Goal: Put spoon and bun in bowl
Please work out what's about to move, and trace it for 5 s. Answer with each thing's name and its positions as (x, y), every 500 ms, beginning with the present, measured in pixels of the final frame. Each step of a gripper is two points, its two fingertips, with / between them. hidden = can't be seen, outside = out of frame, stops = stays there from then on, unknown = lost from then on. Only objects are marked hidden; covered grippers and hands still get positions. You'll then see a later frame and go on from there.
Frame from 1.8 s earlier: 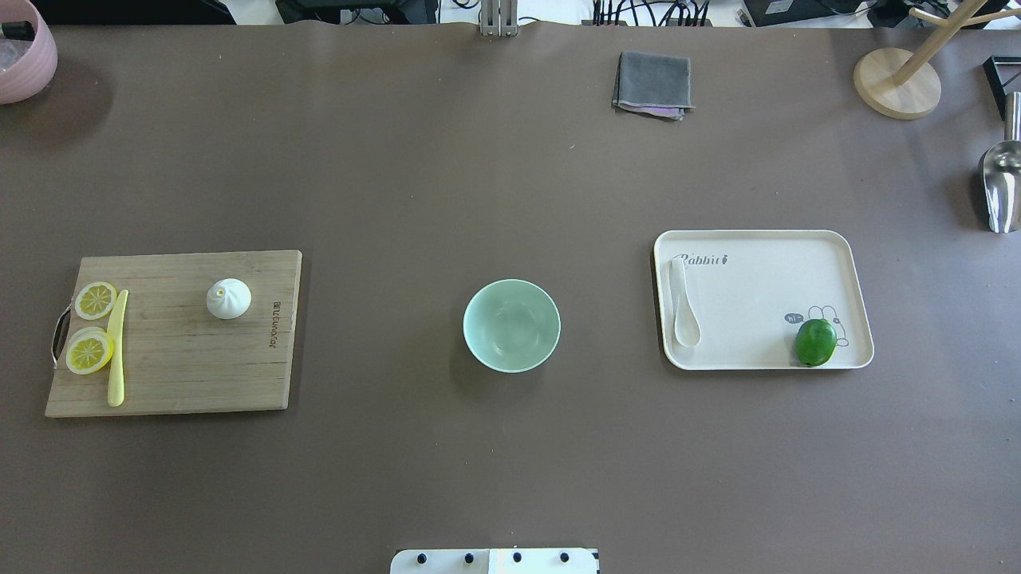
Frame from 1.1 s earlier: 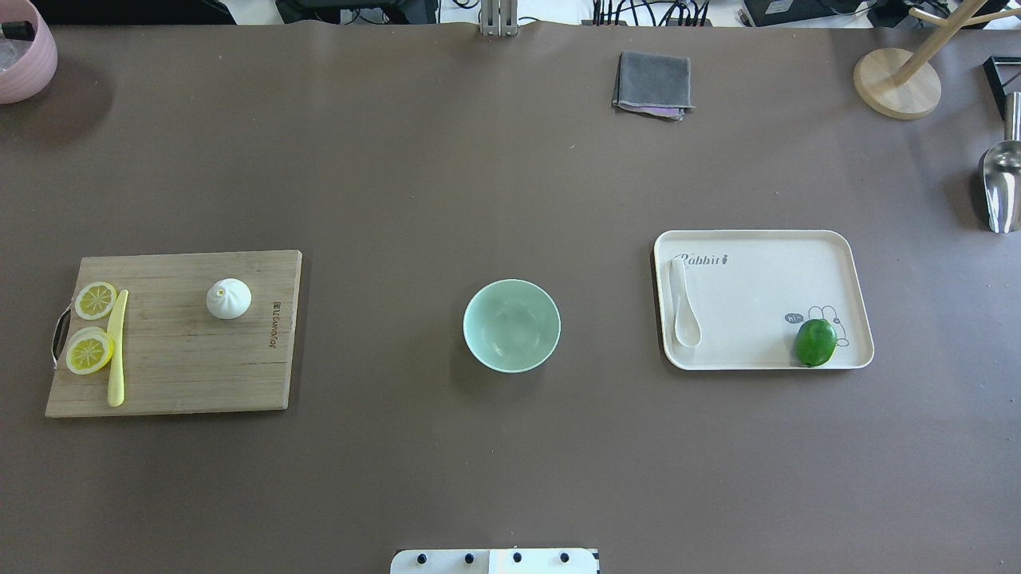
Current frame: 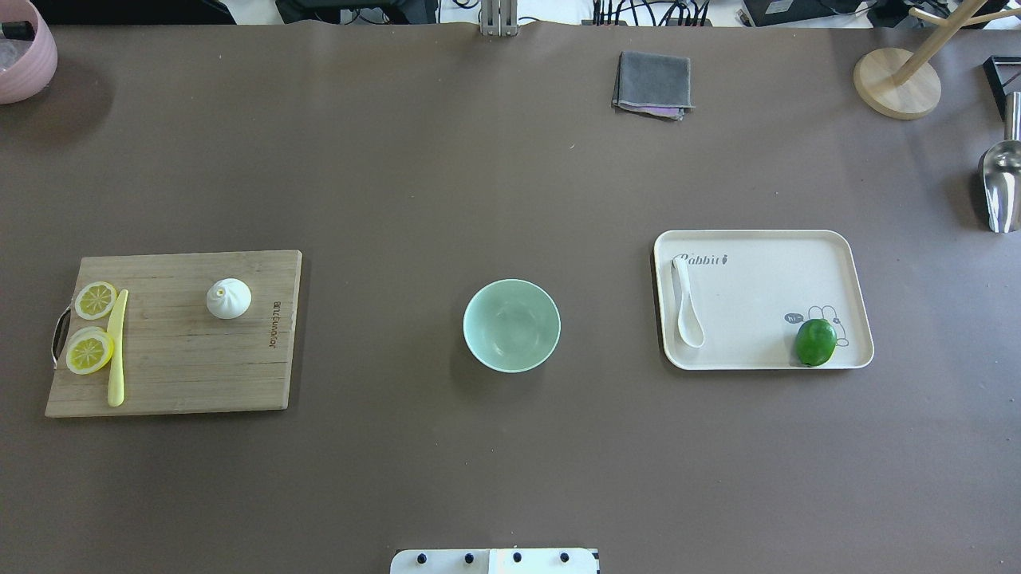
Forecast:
robot's right gripper: outside outside outside outside (1013, 166)/outside (877, 156)/(941, 151) (781, 197)/(841, 188) (705, 240)/(762, 237) (669, 264)/(720, 264) (671, 278)/(706, 278) (668, 287)/(704, 287)

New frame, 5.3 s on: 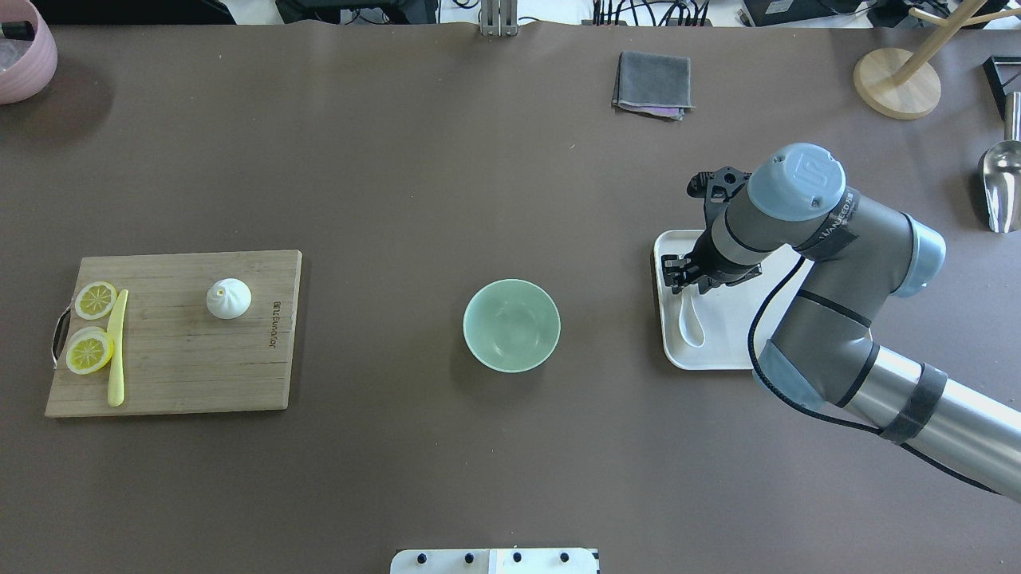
white ceramic spoon: (688, 306) (691, 299) (681, 262) (623, 268) (565, 275) (520, 279) (505, 278) (500, 275) (499, 268) (503, 276) (505, 289)
white steamed bun: (228, 298) (228, 298) (228, 298) (228, 298) (228, 298) (228, 298) (228, 298) (229, 299) (224, 279) (227, 237) (231, 215)
robot's left gripper: outside outside outside/(34, 134) (107, 175)/(158, 197) (202, 241)/(251, 267) (210, 262)/(258, 289) (198, 274)/(243, 300) (214, 293)/(244, 312) (225, 295)/(237, 302) (220, 236)/(233, 240) (228, 218)/(237, 221)
robot's right gripper: (672, 288)/(699, 288) (684, 279)/(693, 280) (671, 235)/(681, 236) (613, 229)/(624, 229) (549, 245)/(560, 246) (511, 247)/(522, 247) (499, 246)/(510, 246) (492, 242)/(503, 242) (492, 238)/(502, 238) (502, 244)/(512, 244) (496, 258)/(507, 258)

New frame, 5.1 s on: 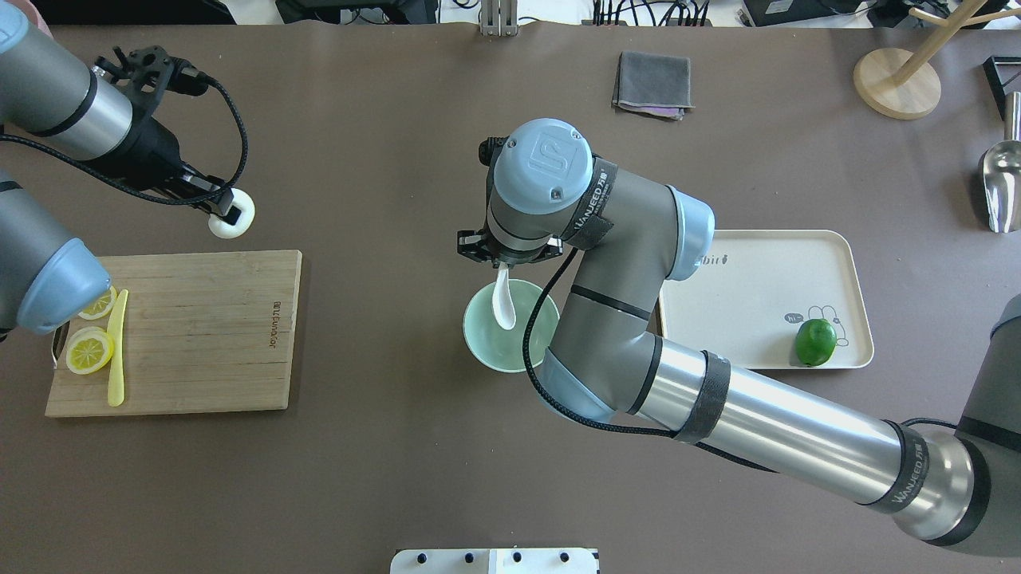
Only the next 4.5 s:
white ceramic spoon: (504, 292) (506, 303) (508, 312) stops
white steamed bun: (231, 214) (262, 213) (304, 213) (393, 257) (494, 311) (517, 318) (515, 321) (504, 348) stops
robot's left gripper: (228, 218)/(237, 220) (227, 216)/(236, 219) (289, 212)/(299, 214) (427, 292)/(437, 293) (500, 321)/(510, 322) (506, 313)/(532, 317) (463, 289)/(522, 299) (414, 254)/(472, 264) (184, 178)/(242, 200) outside
robot's right gripper: (496, 261)/(507, 262) (491, 276)/(524, 276) (497, 251)/(561, 254) (603, 196)/(666, 196) (661, 181)/(722, 180) (677, 171)/(739, 171) (682, 168)/(743, 167) (718, 153)/(780, 152) (850, 147)/(909, 138) (998, 172)/outside

